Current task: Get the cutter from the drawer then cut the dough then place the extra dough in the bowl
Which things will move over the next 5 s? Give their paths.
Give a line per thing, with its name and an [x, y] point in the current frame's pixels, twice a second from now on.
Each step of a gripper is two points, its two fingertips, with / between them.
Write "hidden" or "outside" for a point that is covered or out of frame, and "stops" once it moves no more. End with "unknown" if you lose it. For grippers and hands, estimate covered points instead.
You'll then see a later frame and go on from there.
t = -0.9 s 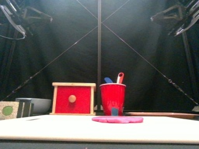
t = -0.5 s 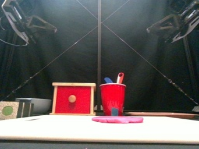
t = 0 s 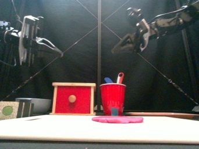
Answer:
left gripper: [63, 54]/[62, 56] [86, 72]/[83, 76] [75, 82]/[73, 85] [76, 82]/[71, 88] [75, 91]/[66, 101] [76, 96]/[67, 106] [76, 97]/[69, 103] [76, 97]/[69, 103] [75, 96]/[68, 103] [73, 95]/[66, 102] [72, 95]/[66, 101]
right gripper: [112, 51]/[113, 53] [81, 76]/[82, 77] [74, 82]/[75, 82] [74, 82]/[76, 82] [73, 82]/[75, 82] stops

